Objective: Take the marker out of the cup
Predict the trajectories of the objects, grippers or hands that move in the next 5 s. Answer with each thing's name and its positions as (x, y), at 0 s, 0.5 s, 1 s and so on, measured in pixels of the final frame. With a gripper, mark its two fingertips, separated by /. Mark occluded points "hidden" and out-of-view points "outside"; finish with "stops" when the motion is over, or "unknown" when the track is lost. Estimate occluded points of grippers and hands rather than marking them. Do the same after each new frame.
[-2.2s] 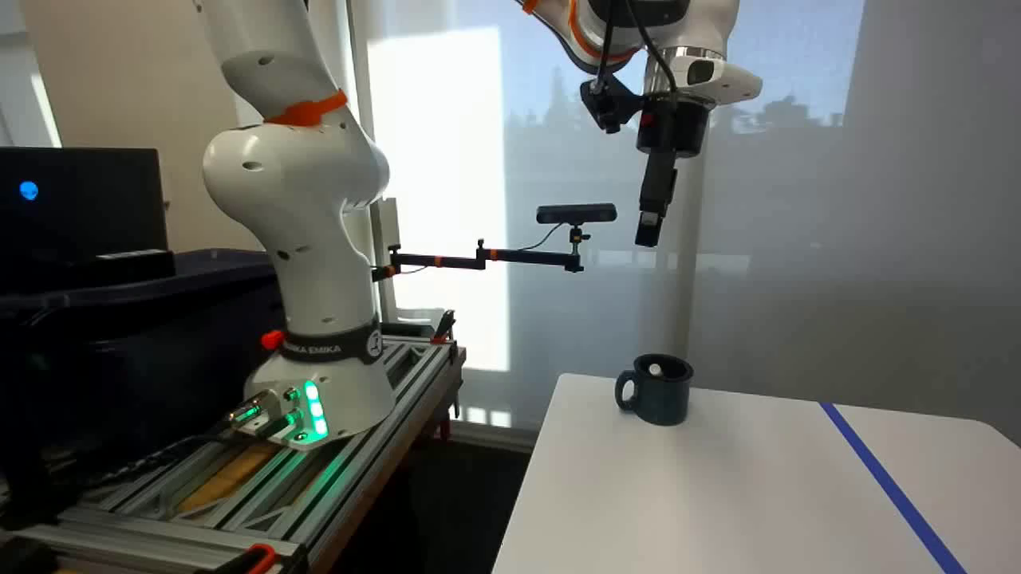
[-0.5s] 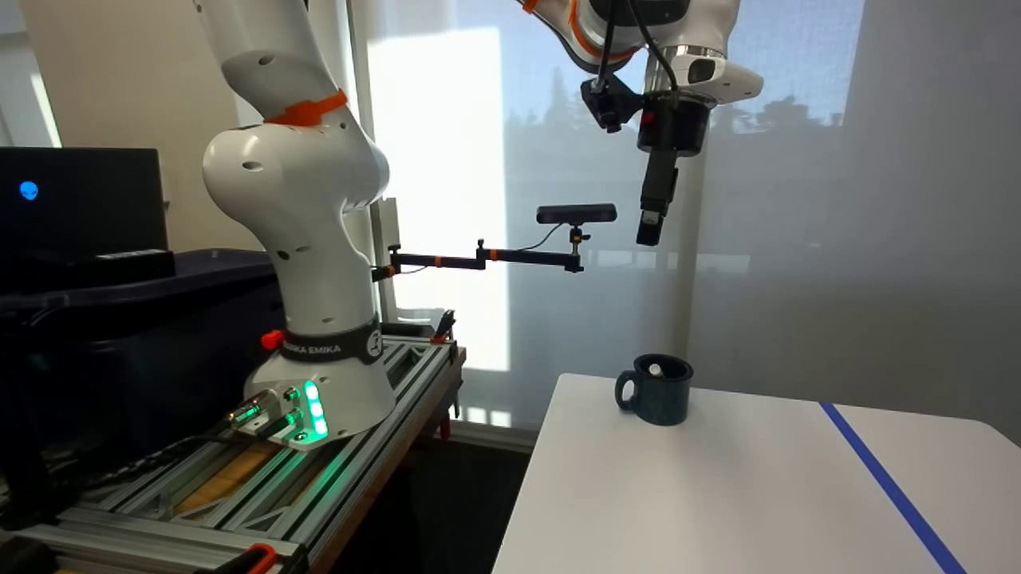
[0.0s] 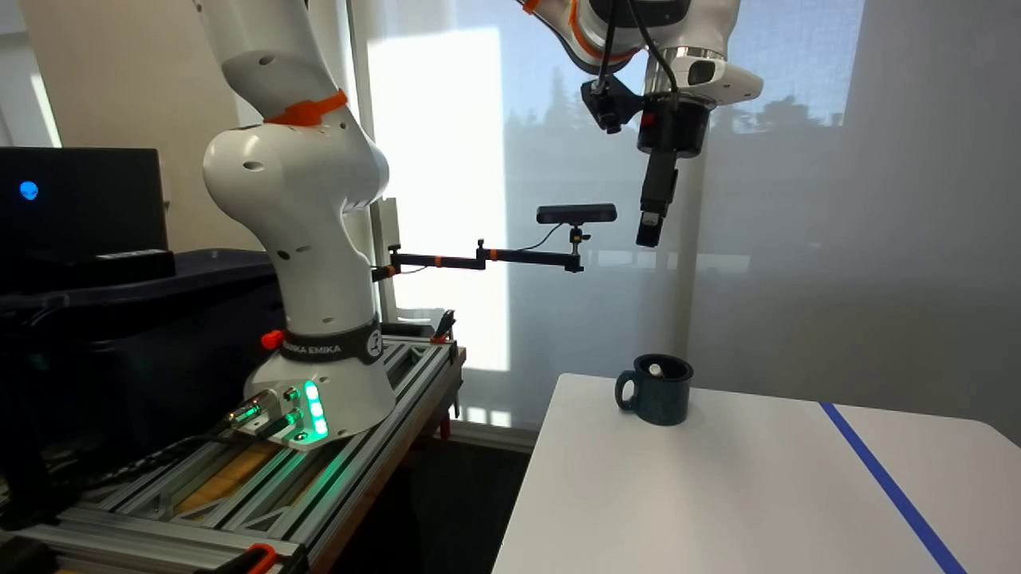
gripper: (647, 246)/(650, 245) (686, 270)/(667, 265) (691, 305)/(654, 294) (685, 322)/(639, 308) (683, 329)/(636, 314) (680, 340)/(633, 324) (683, 345)/(635, 329) (696, 360)/(646, 345) (687, 361)/(640, 345) (676, 372)/(650, 362) (670, 376)/(654, 370)

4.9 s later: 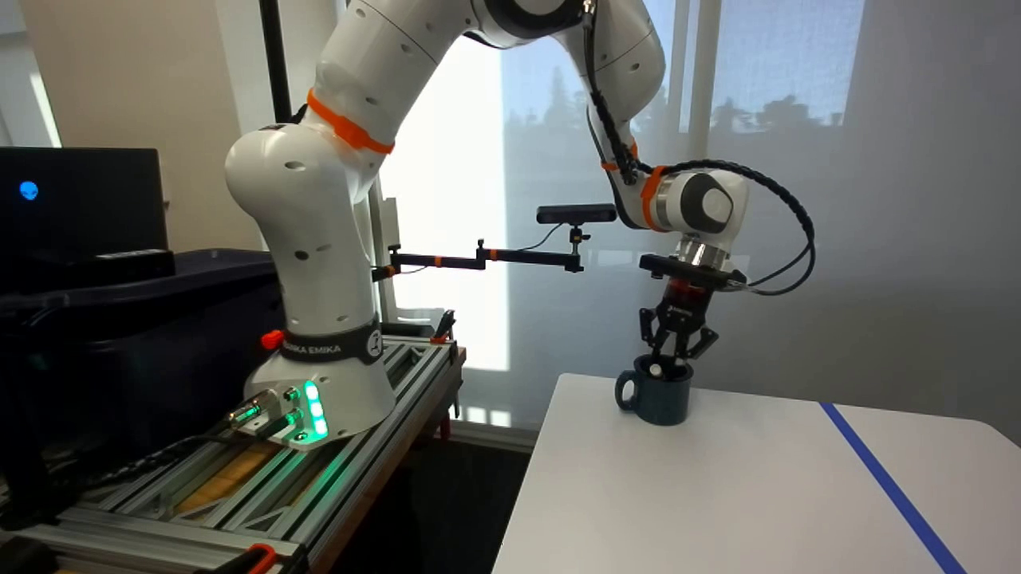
red and white marker: (660, 389) (658, 390) (660, 391) (660, 391) (660, 391) (660, 391) (660, 386) (660, 376) (659, 365) (683, 375) (724, 416)
gripper: (671, 377)/(653, 369) (664, 371)/(660, 369) (652, 355)/(651, 354) (668, 358)/(639, 347) (678, 366)/(642, 353) (676, 372)/(646, 361) (670, 377)/(651, 369) (666, 377)/(655, 373) (661, 355)/(650, 351) (686, 347)/(674, 343) (719, 414)/(706, 408)

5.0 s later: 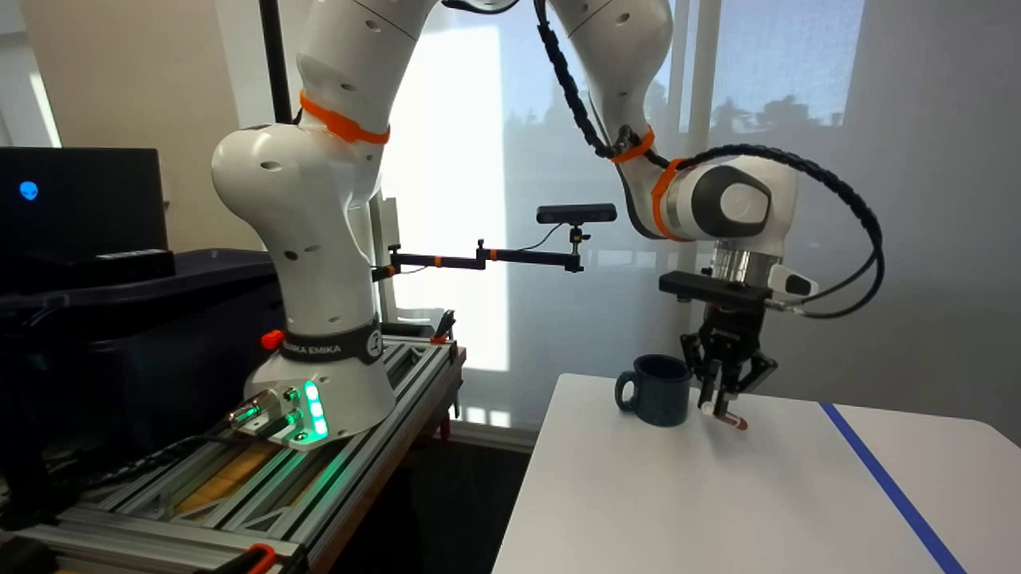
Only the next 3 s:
red and white marker: (724, 416) (726, 458) (712, 461) (715, 464) (736, 479) (759, 494) (775, 505)
gripper: (719, 414)/(706, 408) (717, 469)/(705, 462) (702, 459)/(683, 447) (713, 429)/(666, 402) (683, 393)/(657, 361) (696, 389)/(682, 363) (701, 383)/(689, 361)

